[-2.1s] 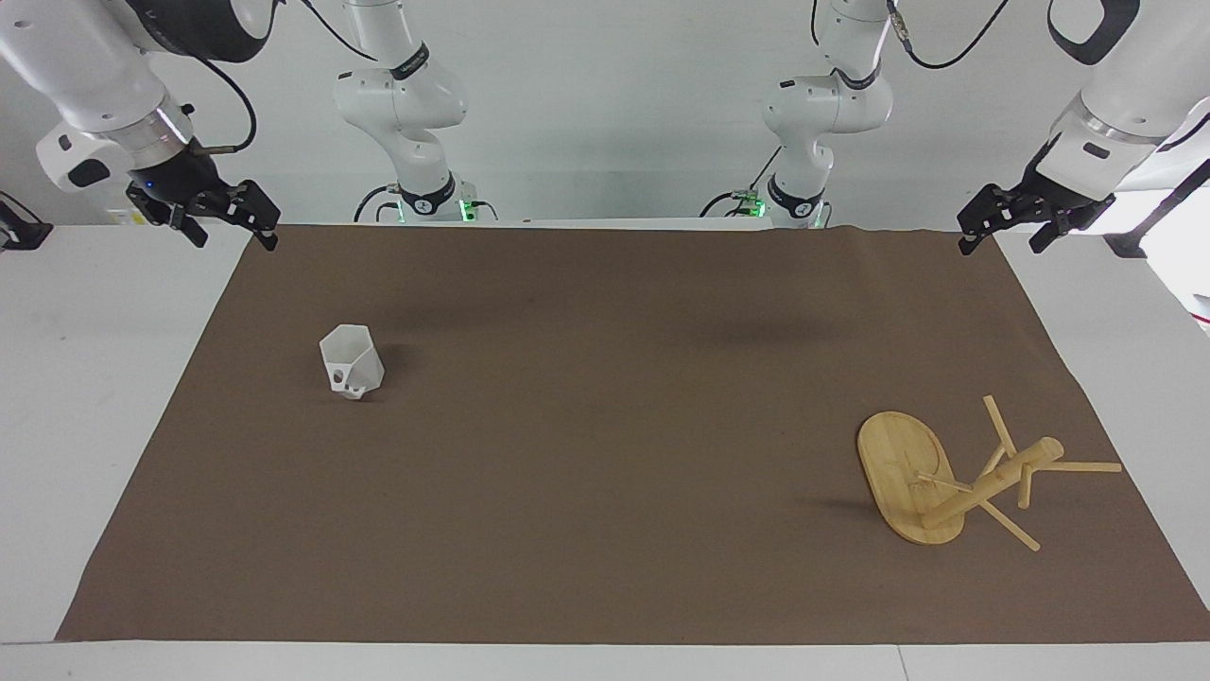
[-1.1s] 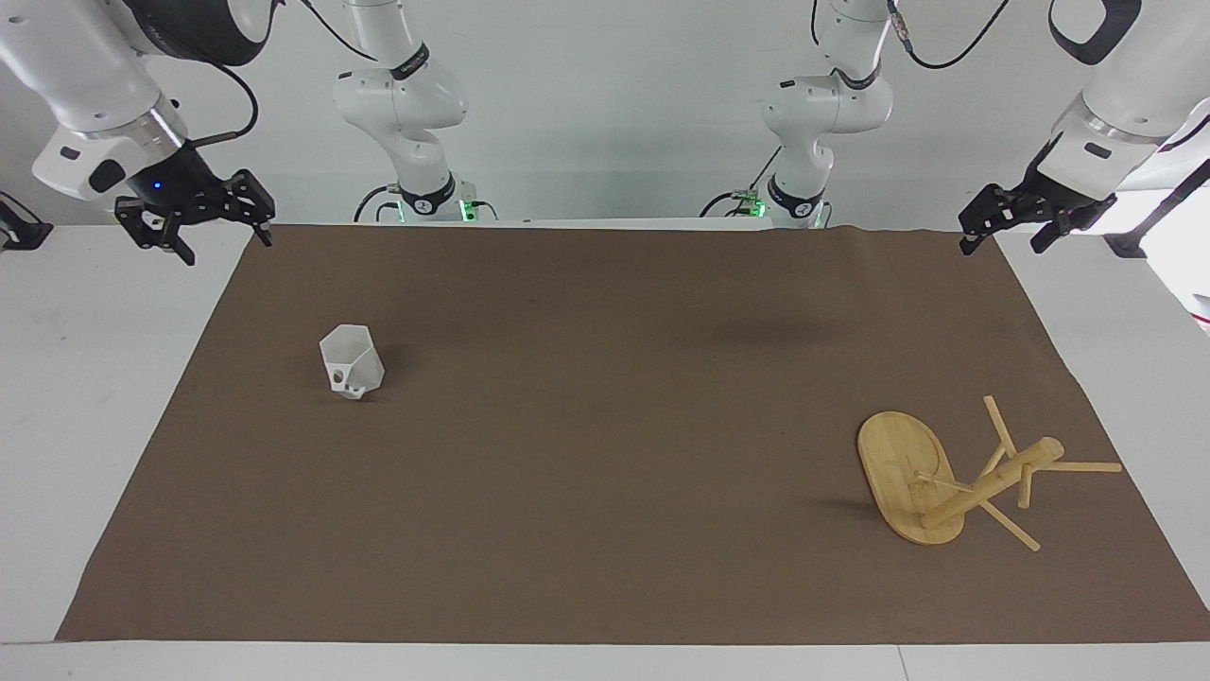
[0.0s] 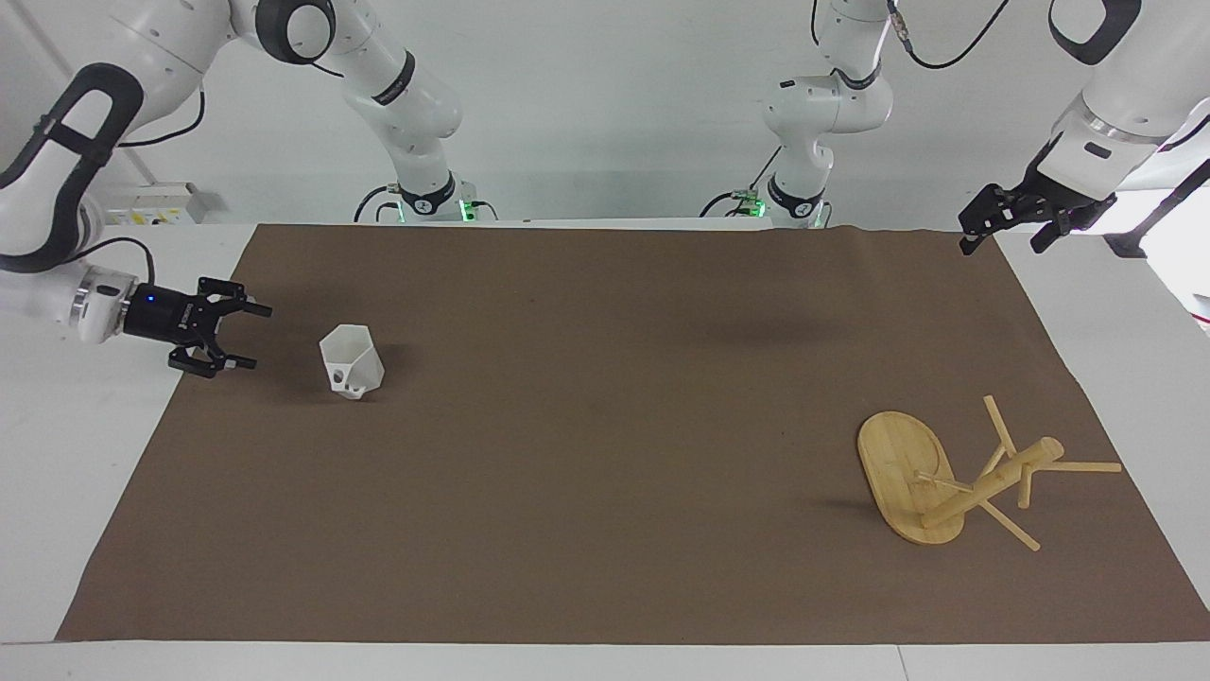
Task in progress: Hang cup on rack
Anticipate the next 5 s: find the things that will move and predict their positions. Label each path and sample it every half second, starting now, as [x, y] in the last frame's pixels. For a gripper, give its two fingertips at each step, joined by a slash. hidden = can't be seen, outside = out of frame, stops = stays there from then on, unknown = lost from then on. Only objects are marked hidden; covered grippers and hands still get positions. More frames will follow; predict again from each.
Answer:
white faceted cup: [352, 361] [352, 361] [352, 361] [352, 361] [352, 361] [354, 359] [355, 361] [374, 368] [472, 380] [600, 372] [689, 344]
robot's right gripper: [258, 363]/[271, 315] [297, 393]/[311, 351] [325, 391]/[337, 350] [336, 387]/[346, 345] [347, 384]/[355, 343] [354, 381]/[362, 340] [364, 385]/[372, 343] [389, 391]/[395, 356] [484, 407]/[487, 367] [622, 406]/[624, 365] [715, 365]/[717, 328]

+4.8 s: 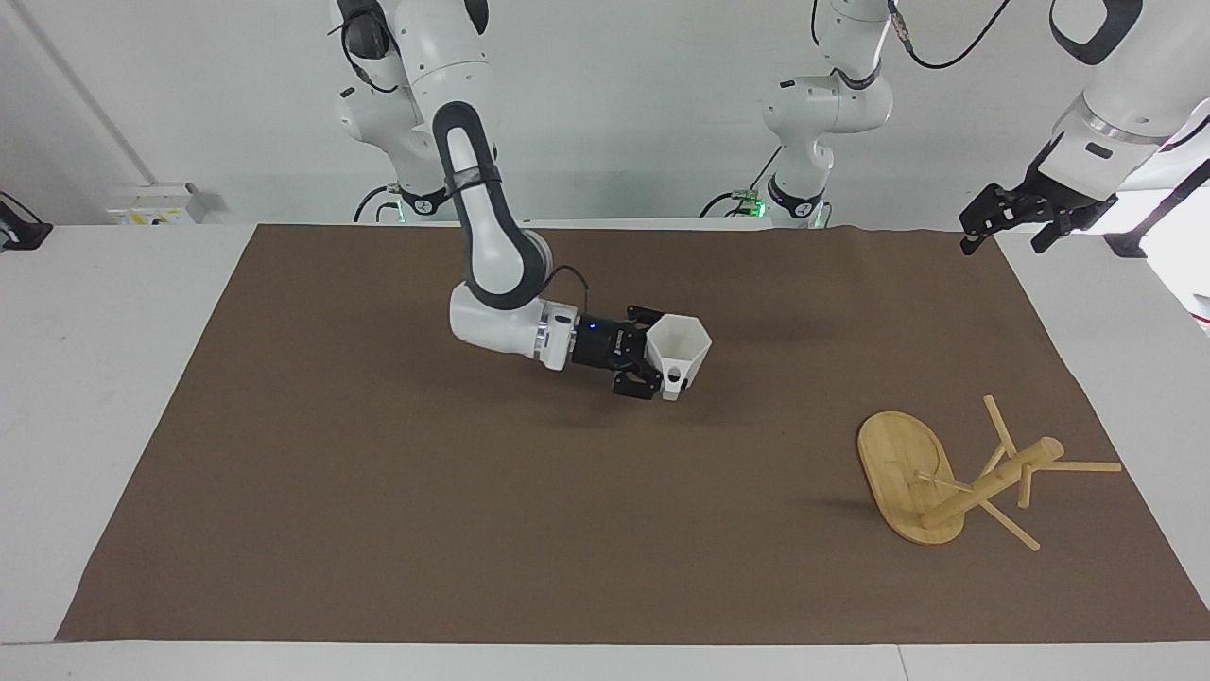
white faceted cup: [677, 354] [712, 326] [715, 325] [713, 328] [712, 330] [709, 333] [709, 345] [725, 379] [790, 413] [842, 444] [872, 469]
robot's left gripper: [971, 248]/[1037, 245] [905, 265]/[972, 266] [770, 295]/[832, 297] [734, 308]/[793, 312] [725, 326]/[773, 328] [731, 330]/[737, 330] [730, 335]/[735, 335] [747, 369]/[751, 368] [805, 406]/[809, 405] [862, 431]/[865, 430] [887, 458]/[890, 457]
robot's right gripper: [689, 382]/[693, 343] [724, 353]/[725, 319] [724, 351]/[726, 317] [721, 355]/[723, 321] [721, 355]/[722, 322] [719, 357]/[722, 323] [708, 366]/[713, 325] [658, 384]/[663, 341] [520, 398]/[524, 356] [391, 374]/[394, 326] [295, 312]/[321, 258]

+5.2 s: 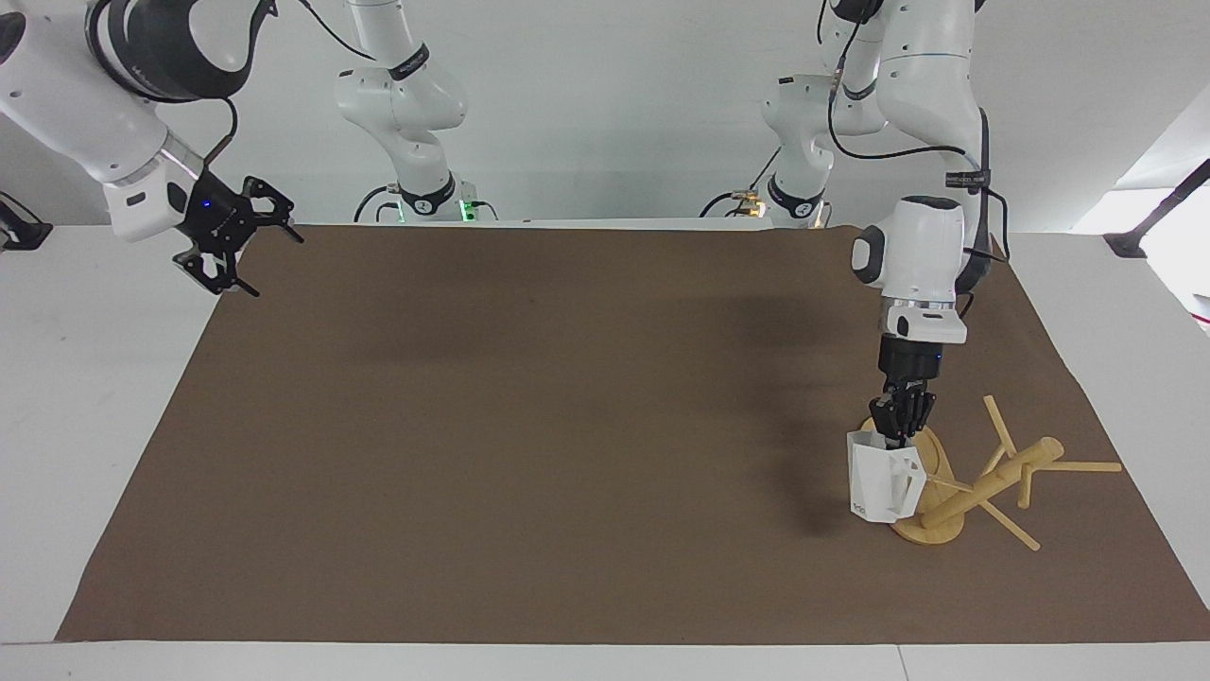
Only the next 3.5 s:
white faceted cup: [883, 477] [896, 479] [909, 480] [919, 493] [926, 494] stops
robot's left gripper: [897, 462]/[900, 461] [909, 463]/[912, 462] [920, 464]/[923, 463] [924, 467]/[935, 460] [924, 446]/[940, 435] [926, 370]/[950, 352] [940, 312]/[987, 293] [960, 280]/[1021, 272]
robot's right gripper: [257, 292]/[298, 243] [226, 266]/[288, 244] [217, 245]/[283, 242] stops

